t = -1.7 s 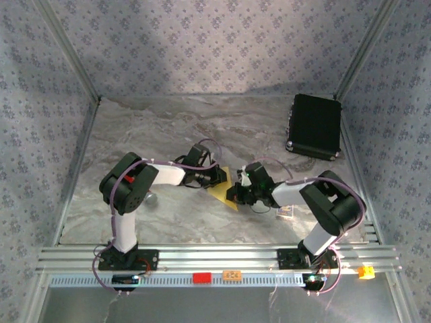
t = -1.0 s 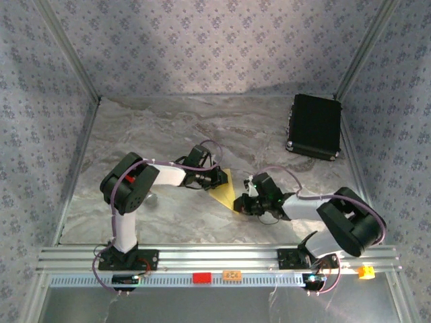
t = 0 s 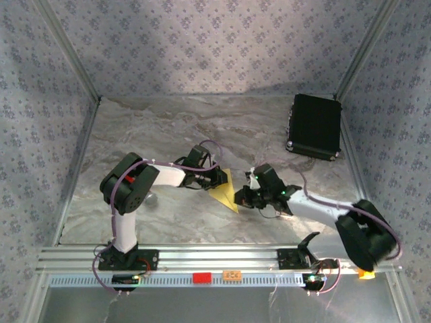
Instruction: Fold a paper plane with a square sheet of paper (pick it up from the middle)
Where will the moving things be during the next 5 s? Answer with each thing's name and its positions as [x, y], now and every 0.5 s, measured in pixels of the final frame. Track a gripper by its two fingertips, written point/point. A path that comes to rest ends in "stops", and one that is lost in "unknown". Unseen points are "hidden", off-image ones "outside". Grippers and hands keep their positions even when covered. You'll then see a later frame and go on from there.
robot's left gripper: [226, 183]/[228, 182] [226, 183]/[228, 182] [226, 183]/[228, 182] [226, 183]/[228, 182] [226, 183]/[228, 182] [226, 183]/[228, 182] [226, 183]/[228, 182] [226, 183]/[228, 182] [225, 182]/[228, 180] [227, 186]/[227, 186] [228, 191]/[228, 191]
robot's right gripper: [234, 200]/[234, 201] [223, 192]/[223, 192] [224, 194]/[225, 194] [230, 201]/[230, 201] [236, 210]/[236, 210] [230, 197]/[230, 197] stops

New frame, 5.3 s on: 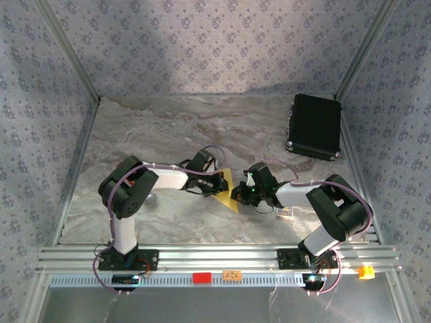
robot's left gripper: [228, 190]/[228, 190] [224, 184]/[224, 184] [220, 179]/[220, 179] [215, 174]/[215, 174] [211, 169]/[211, 169] [208, 165]/[208, 165] [218, 170]/[218, 170] [218, 176]/[218, 176] stops
robot's right gripper: [231, 197]/[232, 197] [231, 197]/[232, 197] [231, 197]/[232, 197] [231, 197]/[232, 197] [231, 197]/[232, 197] [232, 197]/[232, 197] [232, 197]/[232, 198] [232, 197]/[232, 197] [221, 190]/[222, 190] [229, 201]/[229, 201] [237, 212]/[237, 212]

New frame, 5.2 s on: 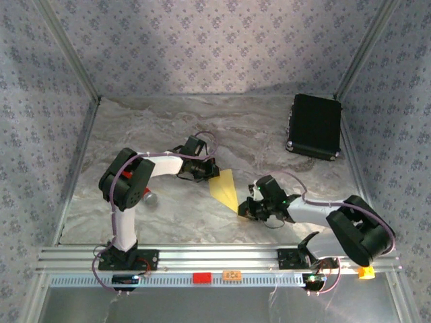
robot's left gripper: [219, 176]/[219, 176] [219, 176]/[219, 176] [219, 176]/[219, 176] [219, 176]/[222, 174] [222, 176]/[223, 175] [217, 175]/[218, 175] [213, 166]/[214, 165] [227, 184]/[229, 184] stops
robot's right gripper: [238, 213]/[238, 214] [239, 210]/[240, 211] [228, 197]/[229, 197] [231, 202]/[231, 202] [231, 202]/[232, 202] [231, 202]/[232, 202] [231, 202]/[232, 202] [232, 202]/[233, 202] [237, 200]/[240, 201] [240, 208]/[244, 211] [241, 211]/[245, 214]

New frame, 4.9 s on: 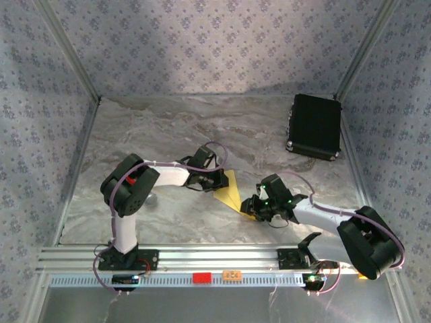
yellow folded paper: [226, 189] [226, 189] [226, 189] [226, 189] [226, 189] [226, 188] [228, 186] [236, 173] [244, 166] [242, 167] [233, 177]
robot's left gripper: [227, 186]/[228, 186] [227, 186]/[228, 186] [227, 186]/[228, 186] [227, 186]/[228, 185] [227, 186]/[228, 185] [227, 186]/[228, 186] [226, 184]/[229, 183] [211, 170]/[219, 167] [195, 169]/[205, 166] [190, 170]/[200, 165] [181, 171]/[191, 165]
robot's right gripper: [241, 210]/[245, 213] [240, 210]/[245, 213] [240, 208]/[244, 211] [240, 209]/[245, 213] [238, 204]/[243, 208] [237, 201]/[241, 205] [239, 201]/[240, 202] [243, 188]/[244, 188] [253, 186]/[254, 186] [255, 186]/[255, 185] [237, 198]/[238, 197]

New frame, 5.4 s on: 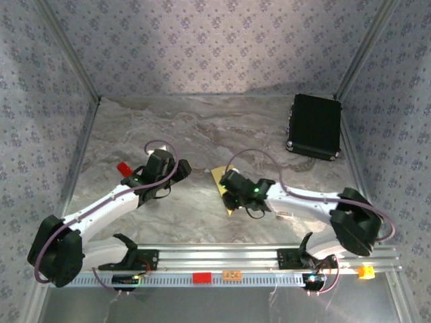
robot's left gripper: [176, 172]/[187, 166] [185, 176]/[193, 172] [191, 177]/[197, 174] [209, 173]/[212, 172] [223, 179]/[224, 178] [220, 183]/[221, 182] stops
robot's right gripper: [228, 199]/[235, 196] [230, 196]/[231, 196] [226, 196]/[227, 197] [229, 190]/[230, 192] [240, 191]/[242, 193] [237, 190]/[242, 194] [235, 180]/[240, 183] [235, 178]/[241, 181] [232, 179]/[237, 182] stops

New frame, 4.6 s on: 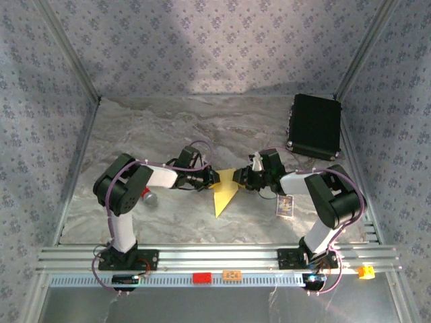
yellow folded paper: [224, 188] [224, 188] [224, 188] [224, 188] [224, 188] [228, 185] [231, 185] stops
robot's left gripper: [220, 183]/[221, 182] [220, 183]/[221, 182] [219, 182]/[220, 182] [219, 182]/[220, 182] [219, 182]/[220, 181] [217, 183]/[222, 181] [224, 193]/[232, 197] [223, 196]/[232, 201] [222, 197]/[228, 201] [222, 197]/[226, 200] [223, 197]/[225, 198]
robot's right gripper: [231, 178]/[235, 181] [231, 180]/[234, 182] [229, 179]/[233, 181] [230, 181]/[232, 182] [231, 182]/[232, 183] [238, 179]/[239, 180] stops

